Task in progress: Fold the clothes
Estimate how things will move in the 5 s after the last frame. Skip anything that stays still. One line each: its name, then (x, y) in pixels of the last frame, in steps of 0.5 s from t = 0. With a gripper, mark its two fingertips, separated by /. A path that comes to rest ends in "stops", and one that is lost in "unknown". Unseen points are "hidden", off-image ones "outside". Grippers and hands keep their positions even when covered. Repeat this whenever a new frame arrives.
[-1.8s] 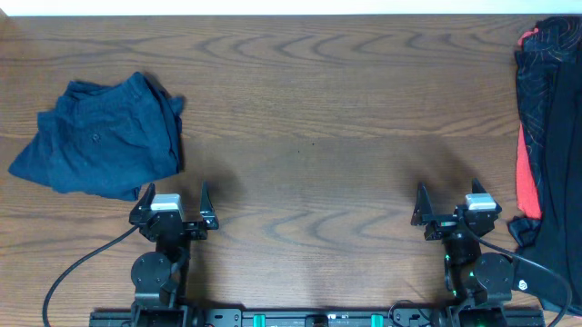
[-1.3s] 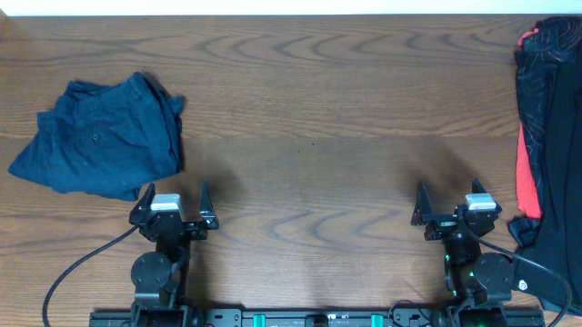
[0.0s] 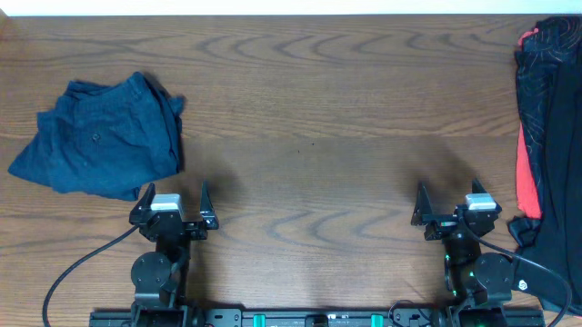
black t-shirt: (560, 186) (560, 186) (560, 186) (560, 186) (560, 186) (560, 186) (560, 186) (560, 186) (561, 183) (520, 164) (485, 149)
dark patterned garment with red trim: (547, 123) (547, 123) (547, 123) (547, 123) (547, 123) (547, 123) (547, 123) (547, 123) (547, 123) (545, 130) (544, 136)
robot's left gripper: (156, 184)/(204, 183) (156, 184)/(204, 183) (156, 185)/(204, 183) (159, 192)/(206, 187) (167, 185)/(214, 180) stops
robot's right gripper: (422, 182)/(472, 180) (422, 182)/(472, 180) (422, 183)/(472, 181) (425, 185)/(474, 190) (434, 182)/(483, 194) (529, 214)/(557, 247) (536, 238)/(556, 266) (540, 250)/(540, 250) (553, 213)/(553, 213) (434, 170)/(435, 171) (337, 166)/(341, 164)

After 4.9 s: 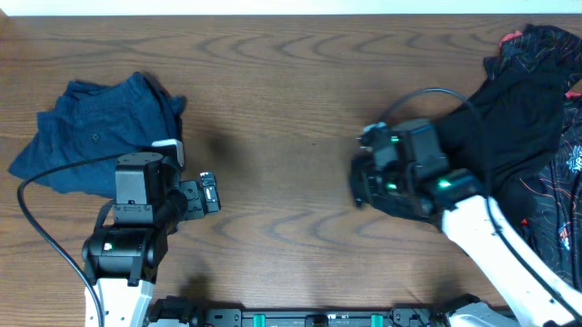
black t-shirt: (486, 148) (479, 153) (471, 157) (468, 159) (463, 157) (455, 154) (390, 142) (352, 136) (348, 138) (336, 145) (295, 168)
robot's left gripper: (168, 184)/(215, 179) (170, 181)/(217, 177) (244, 174)/(283, 178) (298, 189)/(334, 188) (327, 179)/(345, 176) (332, 183)/(333, 183) (228, 119)/(230, 118) (221, 161)/(250, 144) (284, 186)/(312, 178) (289, 220)/(290, 219) (180, 184)/(189, 178)
robot's right gripper: (353, 173)/(356, 172) (340, 147)/(361, 142) (439, 163)/(466, 170) (445, 168)/(472, 177) (444, 171)/(472, 179) (444, 172)/(472, 181) stops

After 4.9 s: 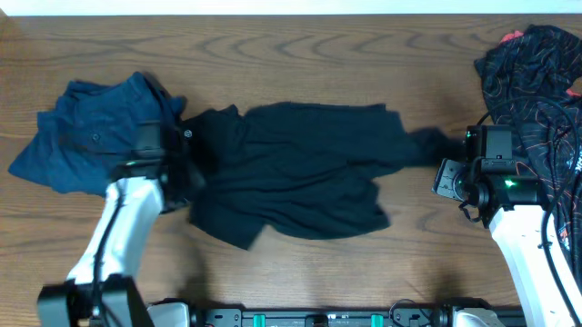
black t-shirt: (296, 168) (294, 168) (290, 168) (289, 168) (289, 169) (288, 176) (289, 177) (289, 177) (292, 175) (305, 166) (316, 158)
robot's left gripper: (192, 189)/(196, 187) (224, 204)/(246, 191) (288, 228)/(307, 217) (298, 242)/(317, 229) (308, 230)/(309, 229) (238, 235)/(239, 235) (226, 227)/(227, 226) (226, 227)/(227, 227) (226, 227)/(227, 227) (230, 215)/(231, 215) (227, 203)/(228, 203)
robot's right gripper: (443, 175)/(473, 184) (442, 177)/(473, 187) (442, 178)/(473, 187) (442, 179)/(474, 188) (442, 179)/(474, 189) (438, 180)/(470, 190) (411, 169)/(438, 173) (377, 164)/(403, 162) (389, 145)/(389, 145) (445, 59)/(480, 69) (435, 149)/(478, 159)

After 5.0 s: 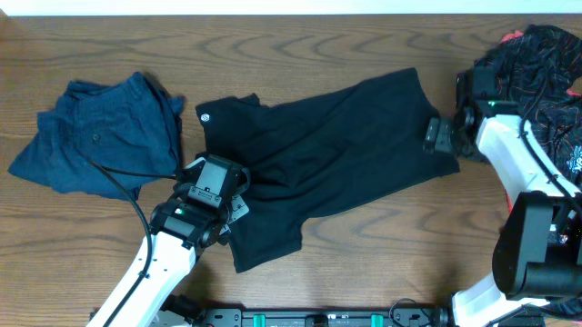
black t-shirt: (316, 158) (316, 158) (316, 158) (325, 150) (341, 137) (349, 146) (341, 125) (325, 55) (326, 58) (340, 123) (342, 141)
robot's left gripper: (227, 203)/(228, 203) (226, 204)/(227, 203) (225, 205)/(227, 204) (240, 203)/(241, 202) (214, 133)/(215, 132) (171, 114)/(172, 113) (209, 36)/(210, 36) outside (233, 132)/(234, 131) (248, 223)/(249, 222) (238, 231)/(239, 231)
robot's right gripper: (436, 146)/(479, 155) (428, 167)/(458, 176) (440, 170)/(440, 170) (449, 174)/(449, 174) (527, 118)/(527, 118) outside (525, 43)/(525, 43) outside (512, 110)/(512, 110) (488, 184)/(488, 184) (492, 198)/(492, 198)

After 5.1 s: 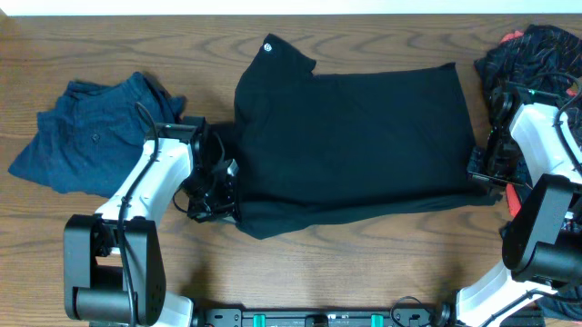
black t-shirt: (342, 142) (342, 137) (341, 133) stops
robot's left gripper: (239, 221)/(240, 220) (247, 184)/(247, 184) (247, 159)/(247, 158) (236, 151)/(240, 148) (233, 163)/(242, 157) (256, 179)/(268, 174) (274, 173)/(296, 177) (272, 178)/(295, 183) (295, 171)/(316, 183) (300, 169)/(316, 178) (304, 165)/(319, 172)
robot's right gripper: (491, 193)/(491, 193) (475, 166)/(475, 166) (475, 153)/(475, 153) (475, 150)/(476, 150) (466, 146)/(485, 152) (467, 161)/(478, 164) (457, 178)/(470, 182) stops

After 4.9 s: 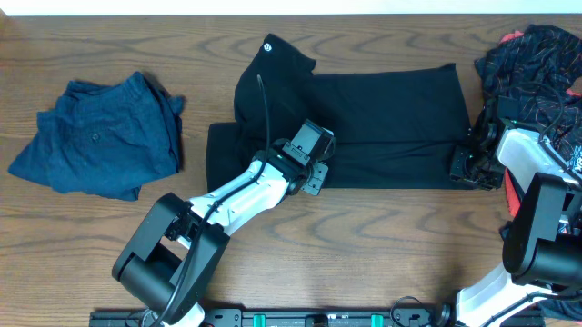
black t-shirt: (341, 129) (341, 129) (341, 129) (341, 129) (341, 129) (341, 129) (340, 130) (336, 133) (325, 152) (321, 163) (322, 164)
robot's left gripper: (303, 166)/(319, 173) (308, 172)/(309, 172) (294, 141)/(295, 142) (283, 116)/(308, 124) (251, 149)/(279, 160) (240, 159)/(264, 161) (232, 169)/(233, 169) (219, 179)/(221, 179) (212, 221)/(213, 221) stops
robot's right gripper: (456, 177)/(472, 182) (456, 177)/(472, 182) (456, 177)/(472, 182) (456, 177)/(472, 182) (456, 177)/(472, 182) (456, 177)/(472, 182) (456, 177)/(472, 182) (454, 180)/(470, 185) (460, 214)/(476, 220) (468, 178)/(482, 185) (451, 165)/(451, 165)

